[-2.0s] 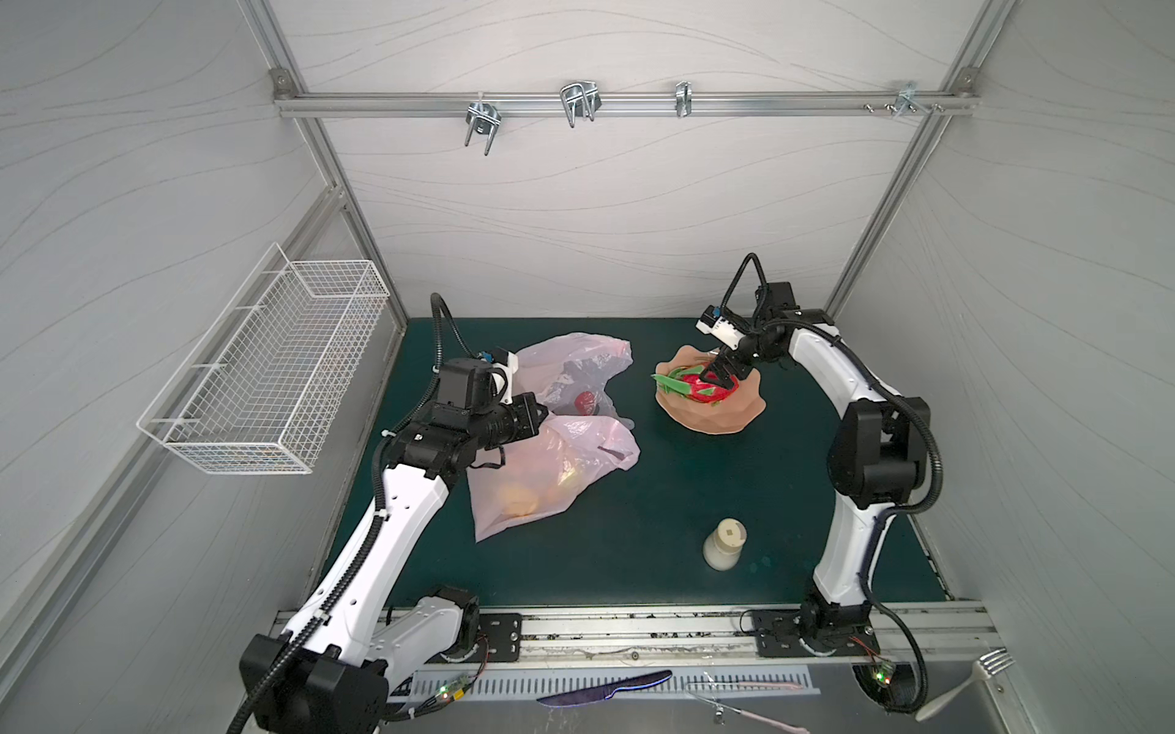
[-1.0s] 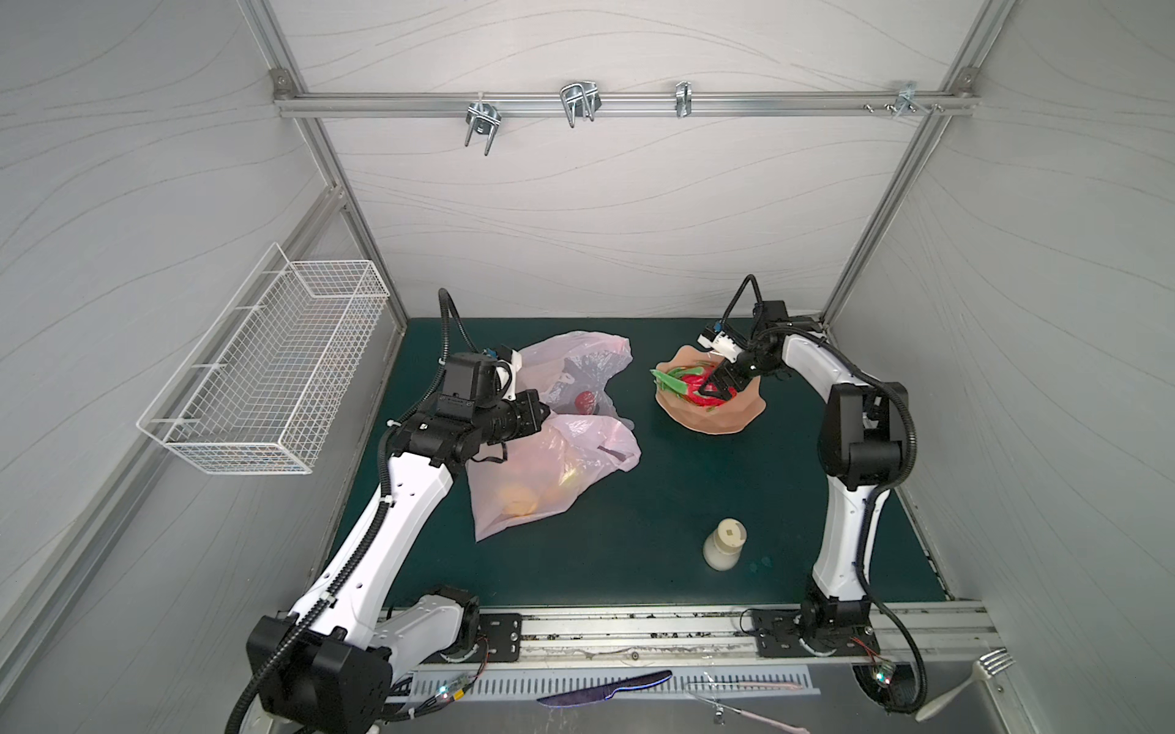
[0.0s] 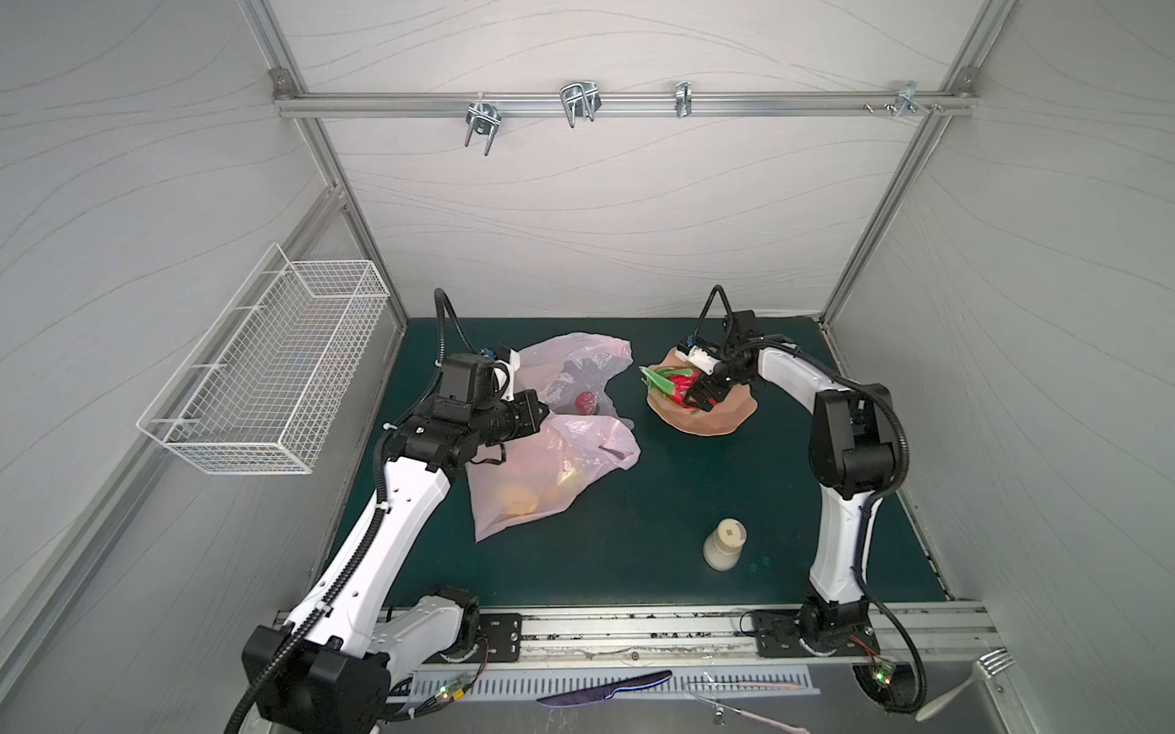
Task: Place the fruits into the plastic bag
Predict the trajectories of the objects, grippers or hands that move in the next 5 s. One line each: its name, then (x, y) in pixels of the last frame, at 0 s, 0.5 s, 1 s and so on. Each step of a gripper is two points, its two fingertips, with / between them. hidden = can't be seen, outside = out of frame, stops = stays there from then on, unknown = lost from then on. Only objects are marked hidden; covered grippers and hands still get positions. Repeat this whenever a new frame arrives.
red dragon fruit with green leaves: (685, 387) (683, 387) (690, 393) (694, 382) (670, 393) (626, 412) (598, 412) hidden hidden hidden hidden
left gripper: (549, 413)/(549, 407) (549, 413)/(549, 407) (549, 412)/(549, 407) (552, 408)/(552, 403) (557, 405)/(557, 400) (563, 404)/(563, 398) stops
right gripper: (685, 398)/(705, 411) (683, 400)/(703, 414) (693, 405)/(713, 420) (698, 398)/(719, 415) (676, 409)/(699, 427) (634, 425)/(653, 442) (610, 425)/(628, 444) (591, 415)/(610, 434) (572, 405)/(590, 420) (563, 398)/(581, 413) (558, 393)/(575, 408)

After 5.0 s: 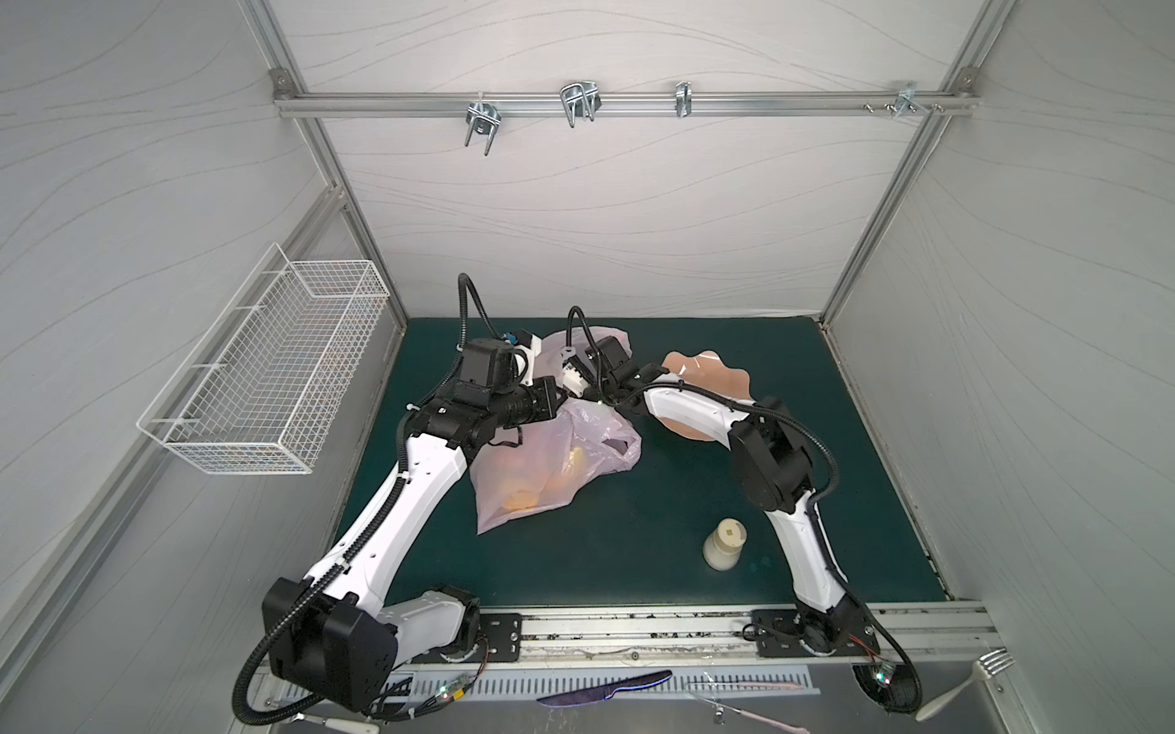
pink plastic bag: (551, 431) (549, 431) (547, 444) (547, 445) (547, 448) stops
left gripper: (567, 396)/(567, 391) (562, 396)/(562, 391) (556, 400)/(556, 395) (552, 410)/(552, 404) (551, 415)/(551, 410) (552, 418)/(552, 413) (550, 409)/(548, 401) (556, 404)/(554, 390) (579, 431)/(585, 415) (595, 450)/(608, 432) (589, 442)/(601, 427)
right gripper: (556, 393)/(573, 407) (580, 396)/(599, 411) (580, 402)/(604, 415) (595, 395)/(618, 412) (630, 379)/(650, 397) (615, 392)/(633, 408) (604, 395)/(619, 412) (604, 395)/(619, 413) (604, 396)/(619, 412) (604, 396)/(619, 410) (609, 391)/(621, 402)

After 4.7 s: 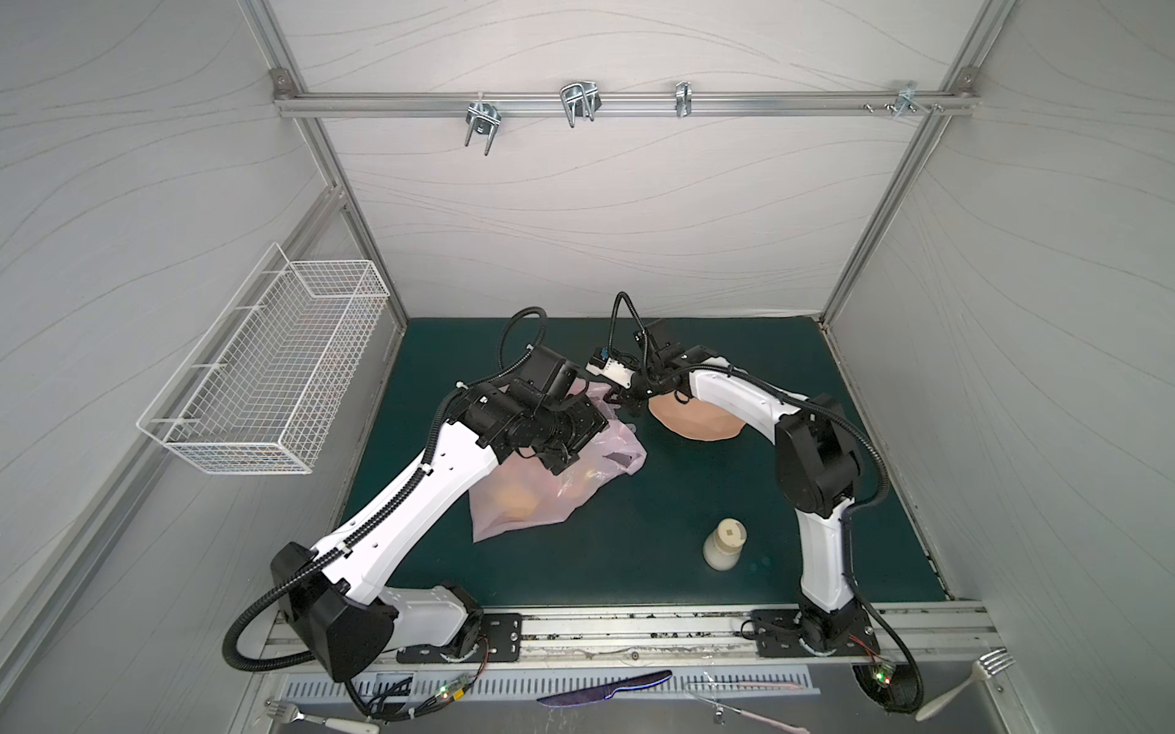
pink plastic bag: (549, 457) (550, 454) (551, 451) (580, 431) (603, 421) (608, 422) stops
orange fruit: (518, 499) (519, 498) (521, 498) (550, 486) (571, 481) (575, 483) stops
yellow banana: (586, 475) (583, 478) (581, 481) (619, 466) (637, 465) (634, 473) (639, 475) stops
left gripper: (591, 446)/(606, 428) (587, 441)/(598, 427) (584, 435)/(591, 426) (577, 412)/(579, 404) (565, 403)/(565, 396) (561, 408)/(561, 403) (558, 401)/(556, 393) (553, 389)/(549, 377) (542, 390)/(537, 375) (522, 415)/(516, 398) (501, 439)/(496, 421)
right gripper: (604, 396)/(619, 409) (611, 389)/(622, 399) (618, 381)/(625, 388) (643, 355)/(649, 361) (669, 347)/(675, 352) (685, 352)/(691, 357) (695, 351)/(703, 361) (703, 350)/(717, 366) (714, 357)/(729, 377) (731, 382)/(741, 402) (748, 408)/(753, 426)

